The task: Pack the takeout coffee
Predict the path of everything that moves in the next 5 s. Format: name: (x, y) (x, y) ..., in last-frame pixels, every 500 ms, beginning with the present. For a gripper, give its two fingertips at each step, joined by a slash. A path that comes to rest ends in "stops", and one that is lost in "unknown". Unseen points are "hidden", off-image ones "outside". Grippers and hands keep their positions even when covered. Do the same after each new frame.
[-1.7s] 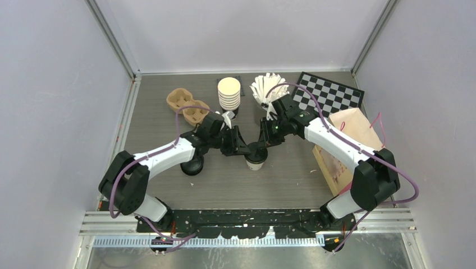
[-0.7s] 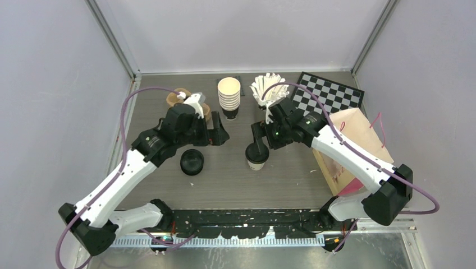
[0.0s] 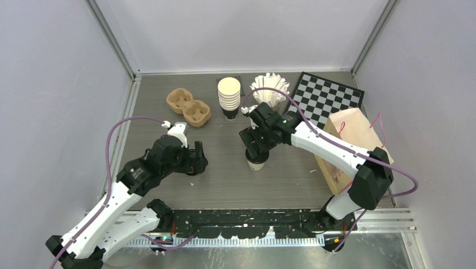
white coffee cup with black lid: (257, 156) (257, 156) (259, 153) (274, 136) (273, 131) (260, 136) (260, 137) (259, 137) (258, 137) (261, 137) (267, 137)
robot's right gripper: (251, 155)/(269, 145) (250, 156)/(267, 146) (252, 153)/(268, 145) (268, 131)/(285, 127) (268, 125)/(287, 122) (268, 122)/(287, 119) (261, 130)/(278, 127) (264, 130)/(275, 128) (265, 132)/(272, 132) (268, 133)/(273, 132) (274, 135)/(278, 133)

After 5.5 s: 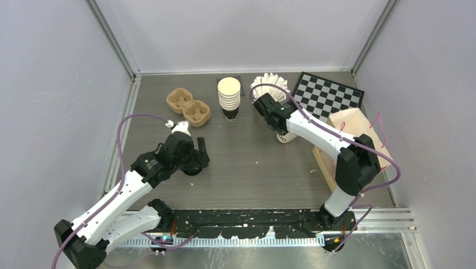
robot's left gripper: (187, 160)/(208, 158) (187, 160)/(208, 158) (185, 160)/(206, 156) (179, 161)/(196, 154) (177, 157)/(187, 154) (182, 157)/(192, 155) (187, 158)/(199, 155) (188, 156)/(200, 153) (190, 158)/(202, 156) stops
robot's right gripper: (290, 128)/(293, 125) (287, 130)/(291, 125) (280, 135)/(288, 125) (261, 137)/(272, 132) (258, 145)/(268, 141) (246, 111)/(257, 110) (241, 90)/(252, 89) (237, 84)/(244, 83) (239, 86)/(243, 86) (239, 85)/(240, 85) (239, 85)/(239, 85)

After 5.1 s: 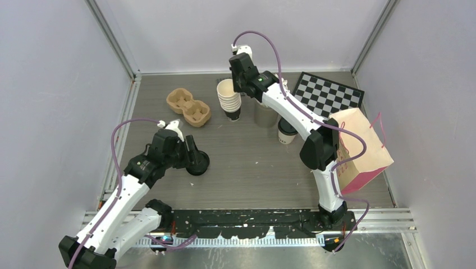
stack of paper cups: (230, 99) (233, 99) (234, 103) (234, 125) (241, 137) (247, 138) (253, 140) (252, 141) (245, 134) (239, 122) (239, 115)
white paper cup: (228, 91) (230, 91) (228, 98) (223, 130) (233, 146) (240, 148) (248, 149) (247, 150) (239, 139) (236, 119) (239, 107)
robot's left gripper: (190, 159)/(202, 156) (189, 159)/(202, 156) (189, 159)/(202, 156) (189, 134)/(205, 130) (163, 134)/(180, 128) (160, 143)/(178, 136) (163, 144)/(180, 138) (165, 146)/(181, 140) stops
robot's right gripper: (238, 84)/(238, 84) (239, 83)/(239, 83) (245, 81)/(247, 81) (238, 87)/(244, 86) (214, 139)/(228, 129) (239, 166)/(246, 149) (247, 163)/(249, 149) (245, 152)/(246, 147) (233, 141)/(236, 137) (240, 111)/(244, 110) (240, 103)/(249, 100)

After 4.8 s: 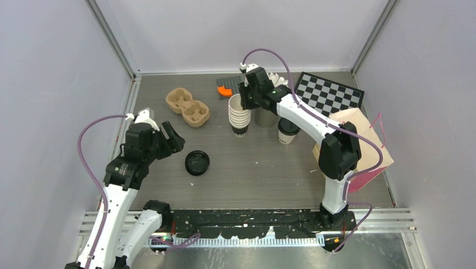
robot's left gripper: (167, 146)/(183, 139) (169, 149)/(185, 144) (174, 151)/(189, 148) stops
robot's right gripper: (241, 105)/(247, 103) (240, 100)/(251, 95) (232, 110)/(241, 105) (234, 112)/(235, 111) (226, 110)/(227, 109) (218, 108)/(221, 105) stops

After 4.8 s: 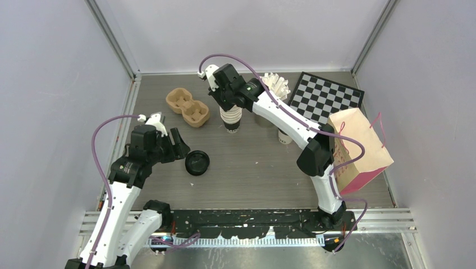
white paper cup: (231, 105) hidden hidden hidden hidden hidden (257, 162) (256, 163) stops
black plastic lid: (197, 161) (197, 161) (197, 161) (197, 161) (197, 161) (197, 161) (199, 160) (201, 159) (206, 155) (218, 150) (222, 148)
robot's left gripper: (174, 151)/(188, 148) (173, 151)/(188, 148) (173, 151)/(188, 148) (172, 151)/(187, 147) (175, 152)/(189, 149) (184, 163)/(192, 160) (188, 161)/(191, 160) (190, 160)/(190, 160) (193, 156)/(194, 156) (208, 153)/(208, 152) (214, 149)/(214, 148)
robot's right gripper: (221, 105)/(221, 104) (219, 106)/(219, 106) (220, 99)/(220, 98) (221, 93)/(221, 92) (238, 118)/(239, 117) (253, 160)/(253, 160) (252, 166)/(252, 166) (243, 171)/(246, 168) (235, 168)/(250, 153) (237, 169)/(248, 145) (230, 170)/(237, 144)

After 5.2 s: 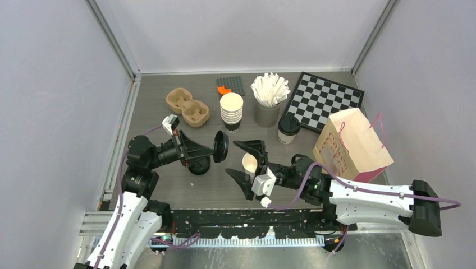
black plastic lid: (221, 147) (220, 149) (219, 149) (221, 146) hidden hidden (259, 157) (256, 158) stops
robot's left gripper: (214, 150)/(214, 150) (214, 152)/(214, 152) (214, 152)/(214, 152) (214, 155)/(213, 151) (202, 156)/(213, 148) (189, 159)/(205, 154) stops
robot's right gripper: (225, 169)/(232, 143) (220, 162)/(228, 137) (215, 159)/(221, 136) (216, 156)/(223, 134) (234, 145)/(249, 125) (256, 156)/(272, 143) (254, 164)/(269, 150) (251, 166)/(266, 152) stops

